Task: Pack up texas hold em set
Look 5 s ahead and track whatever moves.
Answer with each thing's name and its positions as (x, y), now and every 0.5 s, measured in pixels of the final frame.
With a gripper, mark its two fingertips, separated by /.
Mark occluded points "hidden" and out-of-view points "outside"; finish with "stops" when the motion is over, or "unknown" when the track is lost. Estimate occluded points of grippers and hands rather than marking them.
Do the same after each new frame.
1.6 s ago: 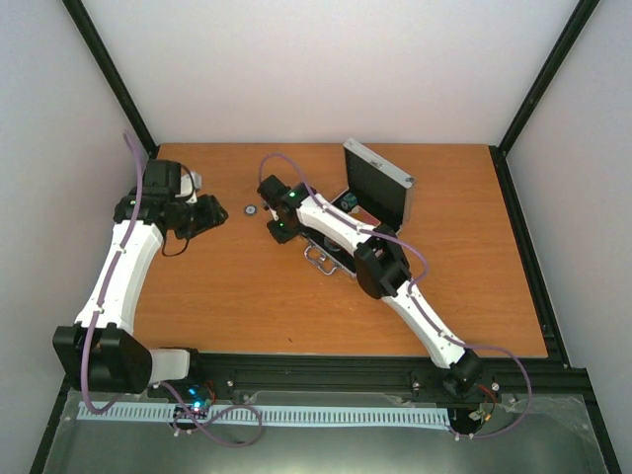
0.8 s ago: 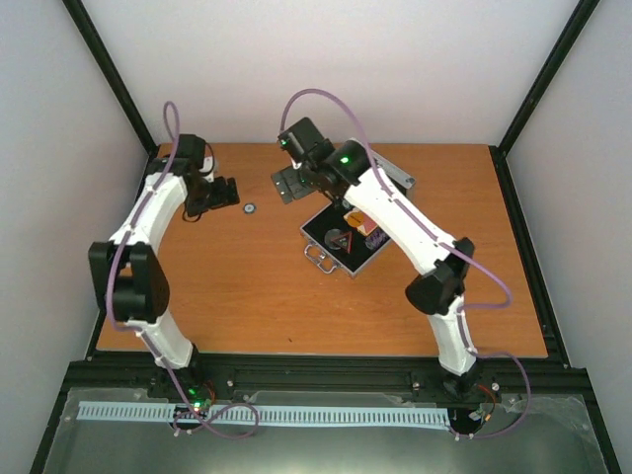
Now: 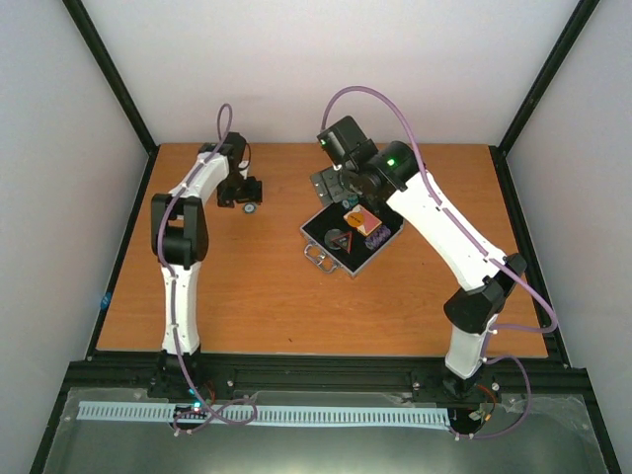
robot's left gripper: (235, 207)/(261, 204) (238, 208)/(262, 207) (239, 209)/(259, 209) (240, 210)/(257, 210) (243, 209)/(255, 209) (245, 207)/(257, 206) (254, 205)/(266, 202) (238, 208)/(261, 206) (232, 216)/(256, 214) (236, 211)/(256, 210) (238, 217)/(251, 217)
robot's right gripper: (323, 186)/(363, 168) (332, 182)/(372, 166) (336, 183)/(374, 167) (336, 185)/(374, 170) (337, 185)/(375, 170) (337, 185)/(375, 170) (338, 184)/(376, 169) (339, 189)/(377, 174) stops

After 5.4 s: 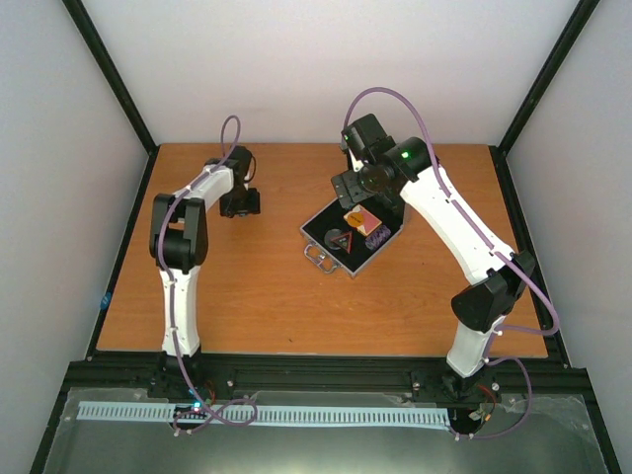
blue and white poker chip: (242, 211) (242, 214) (243, 217) (248, 204) (263, 203) (289, 212) (302, 209) stops
robot's left gripper: (234, 215)/(255, 214) (238, 212)/(253, 212) (238, 218)/(251, 217) (243, 204)/(255, 202) (258, 203)/(270, 201) (285, 202)/(296, 200) (301, 201)/(313, 199) (291, 193)/(309, 192) (288, 207)/(307, 206) (293, 210)/(312, 210) (296, 213)/(314, 214)
robot's right gripper: (342, 192)/(380, 177) (342, 192)/(380, 177) (342, 192)/(380, 177) (342, 192)/(380, 176) (345, 191)/(383, 175) (361, 175)/(402, 162) (371, 172)/(414, 161) (367, 177)/(410, 166) (365, 185)/(407, 173) stops

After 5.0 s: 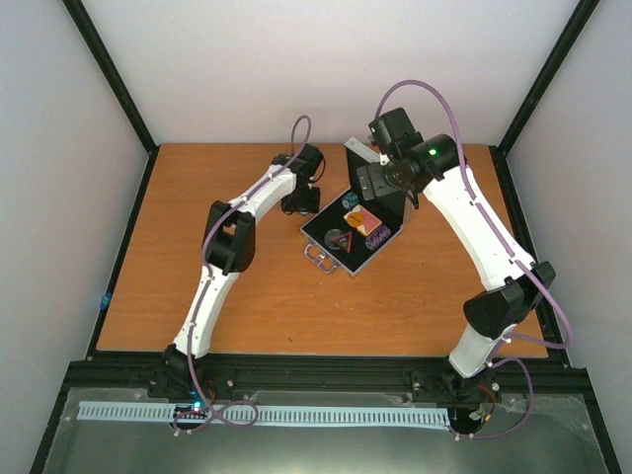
blue and white poker chip: (303, 210) (303, 210) (303, 210) (303, 210) hidden hidden (286, 215) stops
robot's left gripper: (296, 213)/(314, 214) (290, 214)/(308, 217) (293, 208)/(313, 211) (297, 209)/(310, 211) (291, 211)/(301, 213) (282, 223)/(288, 225) (279, 196)/(301, 201) (279, 205)/(300, 208) (274, 211)/(295, 213) (276, 214)/(295, 215) (279, 214)/(295, 216)

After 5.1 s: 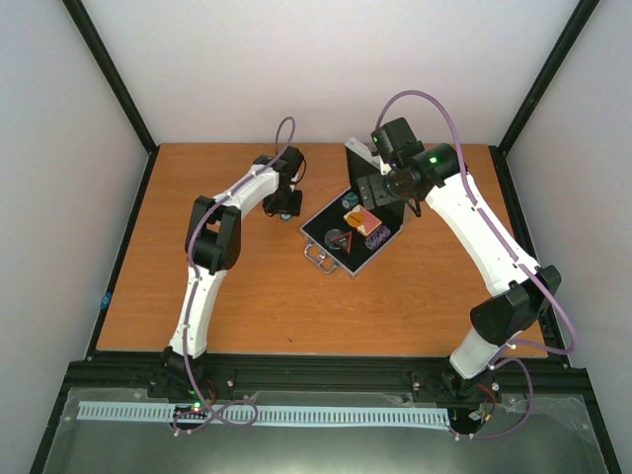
blue and white poker chip: (286, 215) (286, 215) (286, 215) (283, 220) (169, 205) (154, 200) (154, 200) hidden (154, 200) stops
robot's left gripper: (279, 215)/(296, 217) (282, 215)/(296, 217) (283, 216)/(295, 218) (280, 218)/(292, 220) (284, 204)/(289, 204) (273, 197)/(290, 199) (234, 175)/(268, 174) (170, 178)/(203, 169) (143, 189)/(171, 175) (136, 201)/(162, 187) (138, 205)/(162, 193)
robot's right gripper: (367, 195)/(407, 184) (366, 195)/(406, 184) (366, 195)/(406, 184) (366, 195)/(406, 184) (366, 195)/(406, 184) (367, 194)/(407, 183) (368, 196)/(408, 185) (365, 200)/(404, 190) (360, 217)/(398, 208) stops

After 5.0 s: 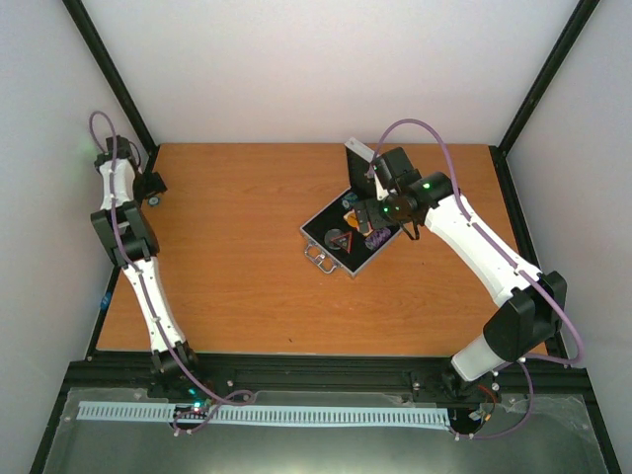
blue and white poker chip: (154, 200) (154, 200) (154, 201) (150, 203) (148, 204) (154, 215) (165, 233) (167, 238) stops
robot's left gripper: (138, 205)/(162, 193) (137, 208)/(160, 196) (139, 207)/(158, 197) (141, 205)/(155, 197) (144, 202)/(151, 199) (145, 207)/(151, 204) (178, 232)/(185, 230) (158, 214)/(188, 204) (160, 246)/(190, 233) (157, 243)/(184, 230) (157, 243)/(180, 231)
robot's right gripper: (360, 219)/(397, 211) (361, 222)/(398, 213) (360, 228)/(397, 219) (360, 229)/(396, 220) (360, 230)/(396, 220) (360, 230)/(396, 220) (359, 229)/(395, 219) (359, 229)/(394, 218) (361, 232)/(396, 220) stops

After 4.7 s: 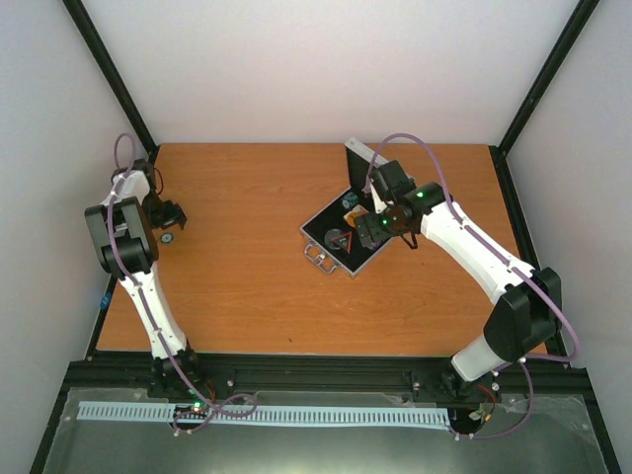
blue and white poker chip: (167, 238) (167, 238) (164, 238) (167, 239) (170, 232) (195, 223) (220, 213) (246, 202) (266, 187) (279, 177) (281, 178)
robot's left gripper: (156, 242)/(182, 229) (157, 243)/(177, 233) (160, 242)/(172, 236) (161, 242)/(172, 235) (166, 235)/(177, 228) (194, 225)/(206, 220) (215, 212)/(226, 207) (242, 199)/(253, 194) (265, 187)/(276, 181) (277, 177)/(286, 170) (277, 180)/(286, 173)
robot's right gripper: (361, 234)/(397, 223) (361, 234)/(397, 223) (361, 234)/(397, 223) (361, 234)/(396, 223) (360, 233)/(395, 222) (366, 226)/(403, 214) (359, 218)/(396, 209) (337, 223)/(370, 217) (320, 224)/(353, 221) (302, 210)/(334, 210) (287, 192)/(316, 191)

